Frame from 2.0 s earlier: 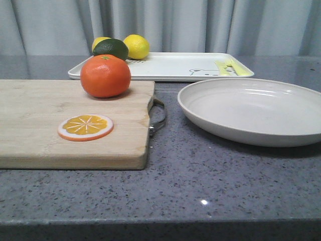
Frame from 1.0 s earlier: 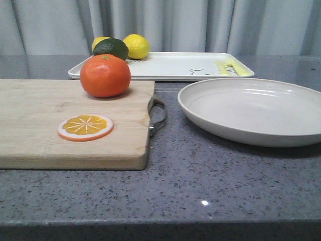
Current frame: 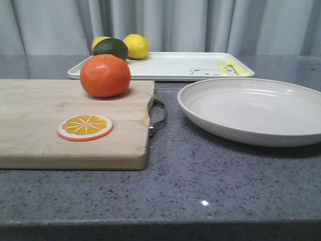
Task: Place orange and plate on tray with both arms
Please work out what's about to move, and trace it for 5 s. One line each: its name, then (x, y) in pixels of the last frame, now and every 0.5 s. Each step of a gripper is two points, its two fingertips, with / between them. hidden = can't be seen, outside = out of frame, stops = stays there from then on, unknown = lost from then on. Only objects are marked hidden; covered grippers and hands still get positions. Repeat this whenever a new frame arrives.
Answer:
whole orange: (105, 76) (105, 76) (105, 76) (105, 76) (110, 72) (121, 64) (133, 55) (229, 87) (249, 95) stops
robot's left gripper: outside outside outside (47, 1)/outside (95, 52)/(126, 45) (95, 76)/(126, 71) (122, 57)/(151, 51) (224, 82)/(264, 77) (231, 94)/(279, 90) (232, 62)/(285, 56) outside

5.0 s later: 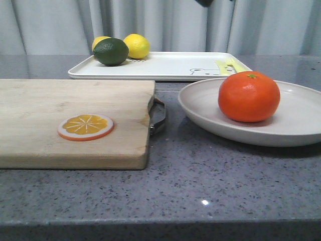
whole orange: (249, 96) (249, 96) (248, 96) (247, 96) (246, 96) (224, 68) (190, 31) (167, 42) (161, 53) (160, 54) (160, 55)
round white plate: (258, 111) (258, 111) (257, 111) (257, 111) (256, 111) (239, 78) (201, 40) (174, 50) (168, 60) stops
robot's right gripper: outside outside outside (316, 98)/outside (319, 98)/outside (301, 50)/(304, 50) (247, 32)/(249, 33) (213, 49)/(215, 50) (208, 57)/(210, 57) (206, 54)/(214, 58) (223, 10)/(223, 10)

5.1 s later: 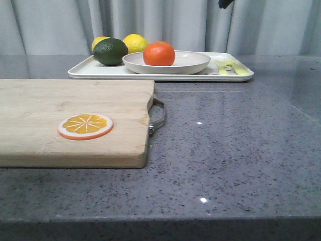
robot's right gripper: (224, 3)/(224, 3) outside outside outside stops

